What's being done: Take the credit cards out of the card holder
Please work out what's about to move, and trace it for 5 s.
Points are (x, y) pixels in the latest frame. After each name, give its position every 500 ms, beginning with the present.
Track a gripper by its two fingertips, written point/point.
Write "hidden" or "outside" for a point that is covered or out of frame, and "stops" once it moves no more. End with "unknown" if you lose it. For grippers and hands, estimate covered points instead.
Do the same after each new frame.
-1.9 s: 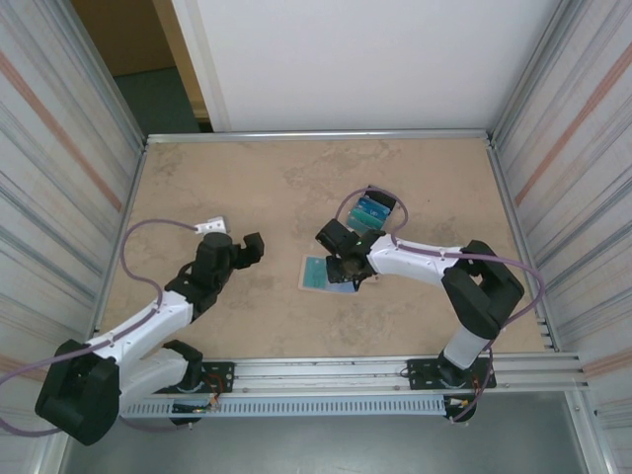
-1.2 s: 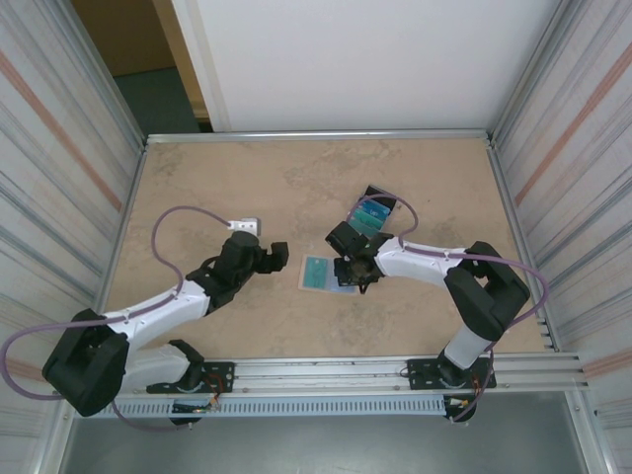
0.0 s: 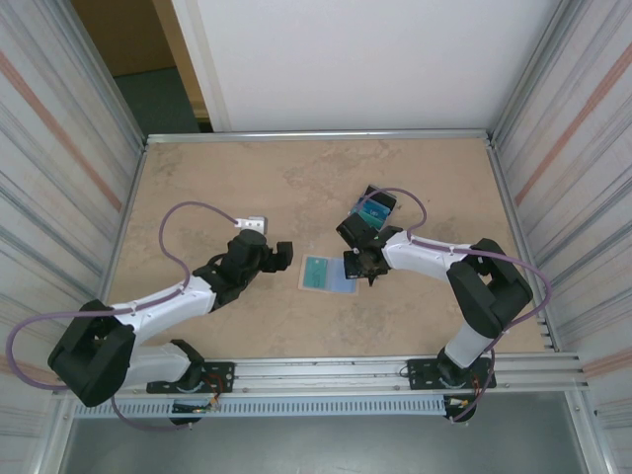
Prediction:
robot's left gripper: (253, 241)/(287, 241) (252, 241)/(286, 242) (254, 241)/(288, 243) (257, 245)/(290, 248) (268, 253)/(300, 261) (276, 259)/(308, 270) stops
robot's right gripper: (358, 267)/(358, 267) (346, 269)/(359, 270) (340, 289)/(351, 288) (343, 285)/(353, 285) (351, 279)/(362, 279) (345, 263)/(353, 265) (331, 264)/(337, 266) (326, 265)/(330, 266) stops

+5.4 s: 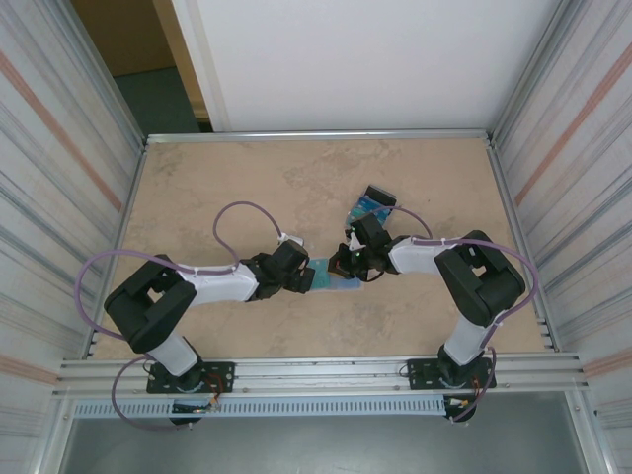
teal credit card: (319, 274) (320, 274) (324, 273) (321, 273) (321, 273) (323, 273) (323, 273) (324, 273) (326, 273) (329, 273) (333, 273)
robot's right gripper: (328, 269)/(328, 269) (330, 269)/(331, 269) (335, 268)/(335, 268) (329, 266)/(331, 267) (331, 266)/(331, 267) (334, 268)/(334, 268) (334, 269)/(334, 270) (333, 268)/(334, 269) (334, 268)/(335, 268) (340, 268)/(341, 268) (344, 267)/(345, 267)

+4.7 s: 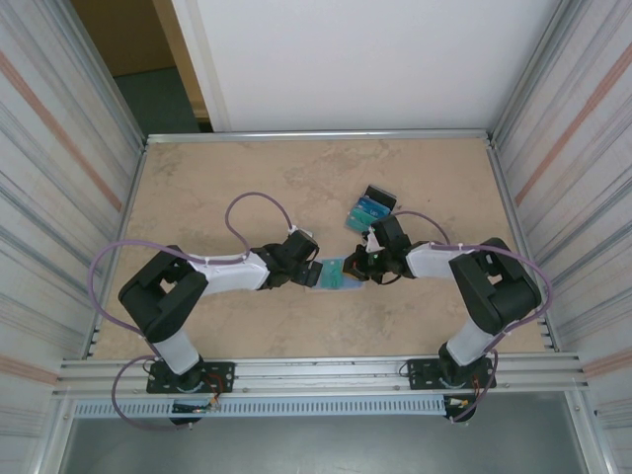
teal credit card: (331, 274) (335, 273) (332, 270) (332, 271) (336, 269) (344, 264) (353, 252) (366, 238) (379, 223) (382, 212) (379, 206)
robot's left gripper: (283, 255)/(314, 266) (283, 254)/(314, 265) (283, 253)/(314, 265) (283, 253)/(314, 265) (283, 253)/(314, 265) (281, 249)/(312, 262) (282, 243)/(315, 255) (286, 248)/(317, 260) (280, 252)/(312, 264) (280, 245)/(311, 259) (282, 238)/(313, 252)
robot's right gripper: (342, 269)/(343, 269) (343, 266)/(345, 268) (335, 260)/(338, 262) (332, 267)/(334, 268) (338, 266)/(338, 266) (344, 262)/(344, 262) (354, 249)/(355, 249) (368, 235)/(368, 235) (380, 223)/(380, 223) (385, 214)/(385, 214) (382, 201)/(382, 201)

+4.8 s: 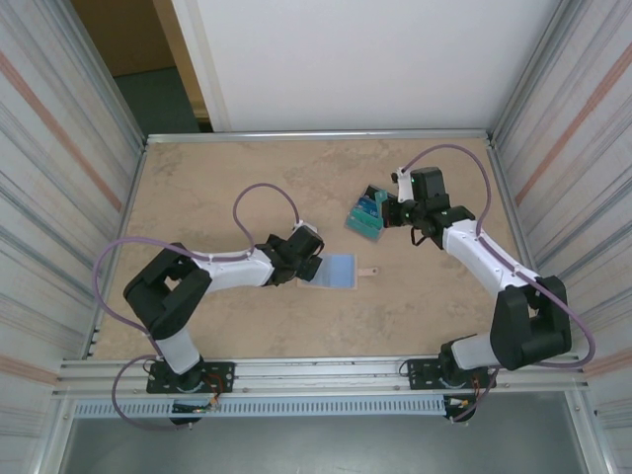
teal credit card: (382, 205) (373, 206) (368, 211) (365, 217) stops
robot's left gripper: (281, 243)/(312, 257) (281, 232)/(313, 244) (274, 232)/(308, 242) (272, 234)/(305, 244) (268, 233)/(302, 242) (265, 230)/(300, 238) (263, 231)/(298, 239) (239, 226)/(275, 230) (205, 226)/(243, 224) (185, 220)/(222, 216) (180, 213)/(217, 211)
robot's right gripper: (385, 205)/(385, 205) (378, 199)/(378, 199) (372, 203)/(372, 203) (367, 212)/(367, 212) (368, 214)/(368, 214) (367, 215)/(369, 213) (368, 215)/(371, 212) (382, 204)/(393, 197) (415, 206)/(454, 205) (447, 213)/(486, 225) (457, 216)/(495, 233)

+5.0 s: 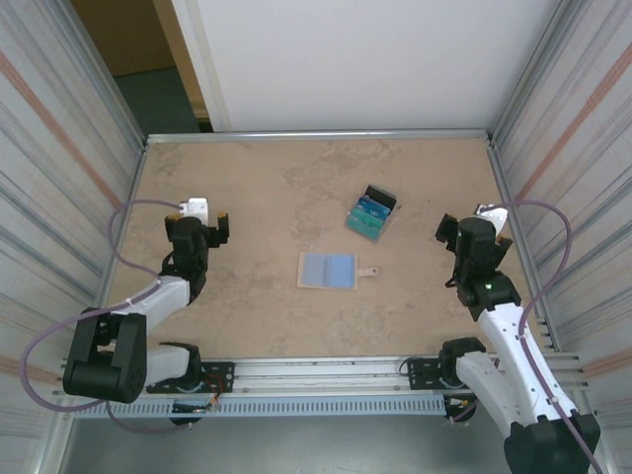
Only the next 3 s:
robot's left gripper: (180, 213)/(217, 211) (192, 221)/(228, 224) (198, 219)/(231, 224) stops
robot's right gripper: (457, 216)/(494, 233) (456, 216)/(493, 233) (453, 220)/(489, 234) (452, 219)/(485, 231) (437, 221)/(469, 230) (429, 216)/(460, 223) (418, 217)/(448, 218)

